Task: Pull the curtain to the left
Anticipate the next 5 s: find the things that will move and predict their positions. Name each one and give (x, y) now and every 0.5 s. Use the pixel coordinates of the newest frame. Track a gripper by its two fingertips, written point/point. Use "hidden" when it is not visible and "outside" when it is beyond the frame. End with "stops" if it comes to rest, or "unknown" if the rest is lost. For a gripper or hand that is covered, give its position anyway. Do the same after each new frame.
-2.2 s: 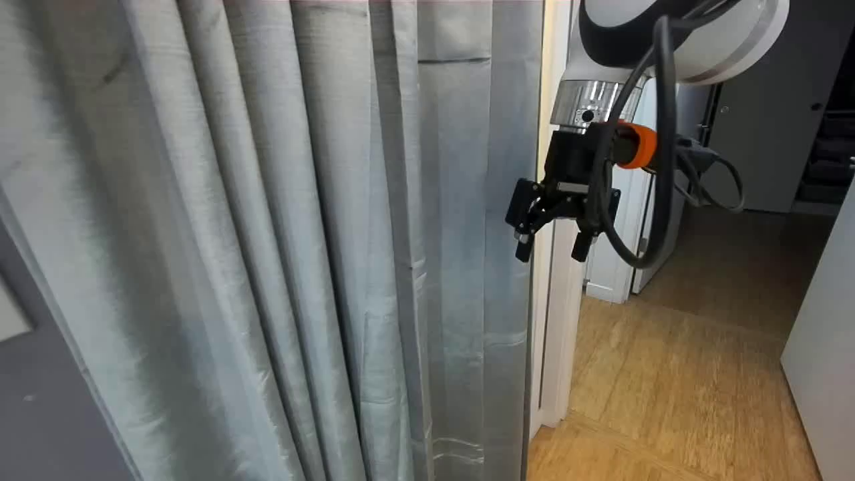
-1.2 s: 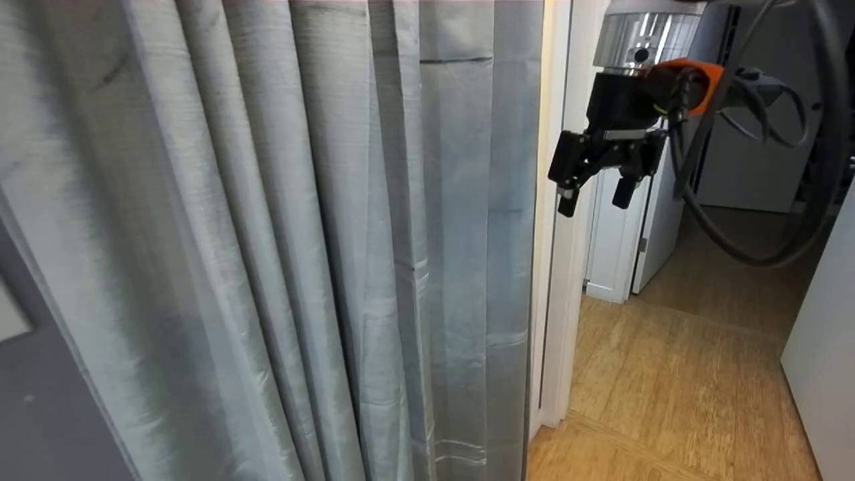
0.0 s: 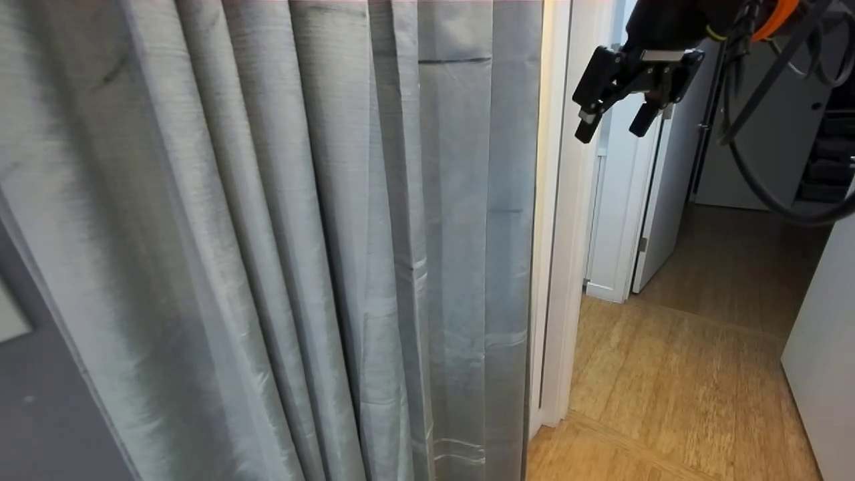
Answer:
gray curtain: (283, 230) (283, 230) (283, 230) (283, 230) (282, 230) (280, 230) (276, 230) (272, 231) (269, 232) (258, 233) (248, 234)
gripper: (634, 134)/(584, 140) (621, 107)/(575, 114) (608, 33)/(570, 42) outside outside outside outside outside outside outside outside

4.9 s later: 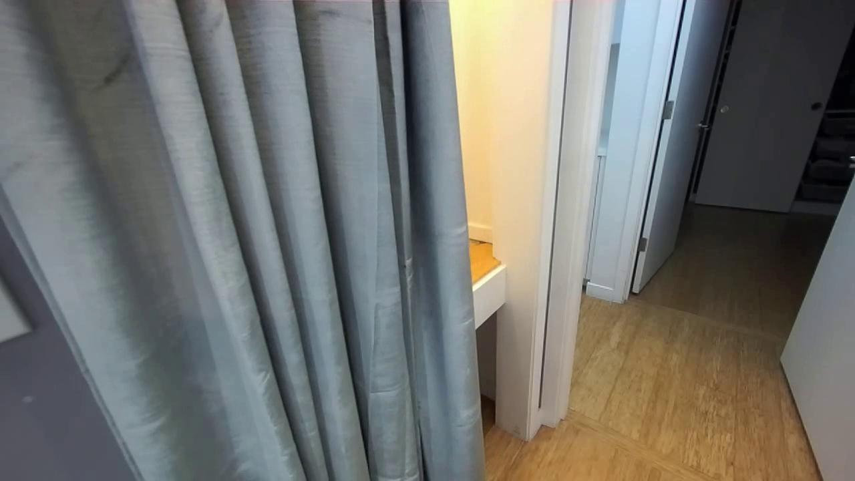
gray curtain: (250, 234) (244, 234) (244, 235) (233, 237) (212, 244) (197, 250) (188, 255) (183, 257) (182, 257) (182, 256) (198, 250)

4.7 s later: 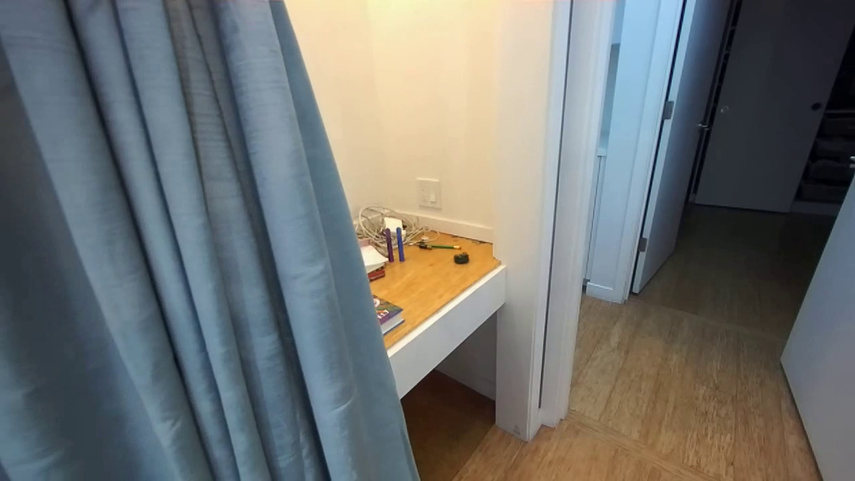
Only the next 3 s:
gray curtain: (182, 255) (212, 246) (242, 236) (263, 230) stops

